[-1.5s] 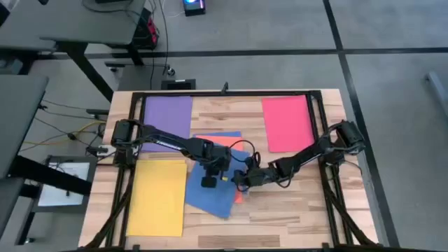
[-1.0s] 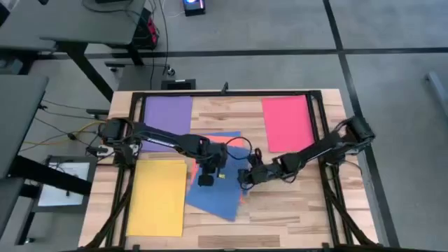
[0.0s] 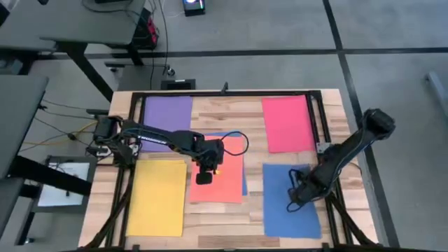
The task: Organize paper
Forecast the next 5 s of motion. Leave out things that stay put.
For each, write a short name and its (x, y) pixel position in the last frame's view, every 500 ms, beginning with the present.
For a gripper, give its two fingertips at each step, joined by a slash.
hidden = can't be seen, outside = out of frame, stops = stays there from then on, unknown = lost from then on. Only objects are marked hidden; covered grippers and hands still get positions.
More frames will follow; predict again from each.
blue paper sheet: (289, 200) (287, 200) (285, 201) (284, 202) (286, 202) (296, 203) (299, 205) stops
left gripper: (214, 174)/(215, 169) (214, 174)/(215, 169) (214, 174)/(215, 169) (213, 174)/(215, 169) (213, 174)/(214, 169) (212, 174)/(213, 169) (211, 174)/(212, 169) (208, 175)/(209, 170) (204, 177)/(206, 172) stops
right gripper: (293, 196)/(292, 195) (290, 200)/(288, 196) (287, 204)/(284, 197) (280, 206)/(277, 199) (271, 206)/(269, 200) (277, 207)/(275, 201) (268, 208)/(267, 201) (254, 200)/(253, 193) (244, 187)/(243, 180) (240, 185)/(239, 179) (236, 187)/(235, 181)

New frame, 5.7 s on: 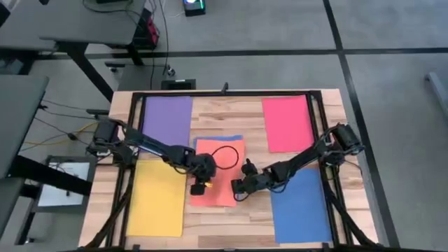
orange paper sheet: (218, 172) (219, 174) (218, 174) (218, 174) (221, 175) (222, 175) (222, 173) (232, 151) (242, 124) (234, 123) (234, 125)
blue paper sheet: (219, 167) (221, 170) (222, 170) (222, 171) (222, 171) (222, 171) (219, 169) (217, 168) (218, 170) (223, 175) (223, 177)
left gripper: (206, 181)/(207, 177) (208, 183)/(209, 178) (208, 183)/(209, 178) (208, 183)/(209, 178) (208, 183)/(209, 178) (208, 183)/(209, 178) (205, 180)/(207, 176) (204, 173)/(206, 169) (207, 168)/(209, 164) (213, 175)/(215, 172) (212, 176)/(214, 172)
right gripper: (234, 189)/(234, 183) (228, 195)/(227, 192) (224, 195)/(223, 192) (220, 194)/(218, 192) (229, 196)/(229, 191) (231, 187)/(231, 184) (235, 180)/(234, 178) (244, 152)/(244, 150) (250, 118)/(250, 116) (242, 117)/(242, 115) (244, 111)/(245, 109)

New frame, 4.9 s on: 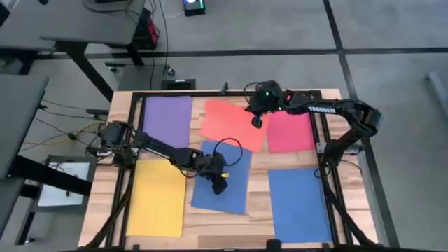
left gripper: (212, 176)/(214, 172) (212, 175)/(214, 172) (212, 175)/(214, 172) (208, 174)/(210, 170) (199, 169)/(201, 165) (190, 162)/(193, 159) (191, 161)/(193, 157) (195, 157)/(197, 153) (206, 157)/(207, 154) (213, 177)/(214, 172) (214, 177)/(215, 173)
right gripper: (246, 111)/(246, 109) (237, 109)/(237, 107) (237, 106)/(238, 104) (234, 106)/(237, 102) (231, 109)/(234, 104) (227, 113)/(230, 108) (228, 108)/(231, 103) (237, 107)/(239, 102) (255, 141)/(255, 135) (244, 182)/(244, 176) (244, 182)/(243, 176)

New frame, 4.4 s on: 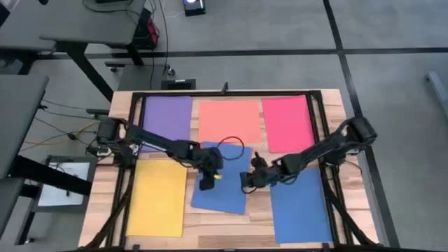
blue paper sheet: (223, 177) (223, 177) (224, 178) (224, 178) (225, 178) (224, 178) (223, 179) (224, 179) (228, 180) (246, 185) (267, 192)
right gripper: (244, 182)/(244, 176) (244, 182)/(243, 176) (244, 183)/(243, 176) (243, 183)/(243, 176) (243, 183)/(242, 177) (241, 185)/(240, 179) (238, 188)/(238, 182) (238, 186)/(238, 182) (242, 181)/(242, 178) (258, 184)/(258, 181) (276, 191)/(275, 189)

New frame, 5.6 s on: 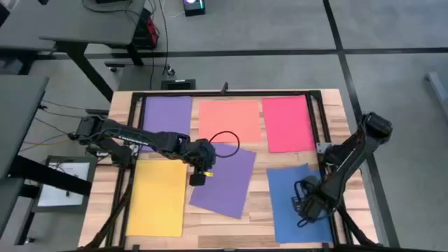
right gripper: (298, 204)/(297, 202) (302, 206)/(301, 204) (306, 206)/(303, 200) (285, 204)/(282, 196) (254, 197)/(251, 187) (253, 192)/(249, 180) (256, 192)/(251, 181) (256, 192)/(251, 182) (250, 195)/(249, 185) (247, 193)/(248, 186) (245, 188)/(246, 182)

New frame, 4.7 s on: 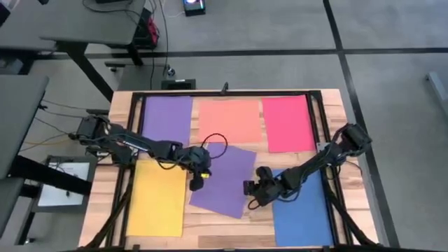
purple paper sheet: (223, 179) (226, 179) (226, 180) (226, 180) (225, 179) (230, 157) (215, 125) (190, 118) (166, 109) (162, 122) (167, 123)
left gripper: (204, 178)/(205, 174) (208, 180)/(210, 176) (209, 181)/(210, 176) (209, 181)/(210, 176) (209, 181)/(210, 176) (193, 157)/(194, 152) (165, 136)/(165, 134) (147, 130)/(147, 127) (135, 126)/(135, 123) stops
right gripper: (247, 190)/(248, 184) (244, 187)/(244, 181) (243, 187)/(243, 181) (242, 187)/(242, 182) (239, 183)/(239, 181) (239, 155)/(239, 153) (217, 116)/(217, 114) (184, 107)/(184, 105) (165, 107)/(165, 105) (171, 122)/(171, 120) (175, 122)/(175, 120)

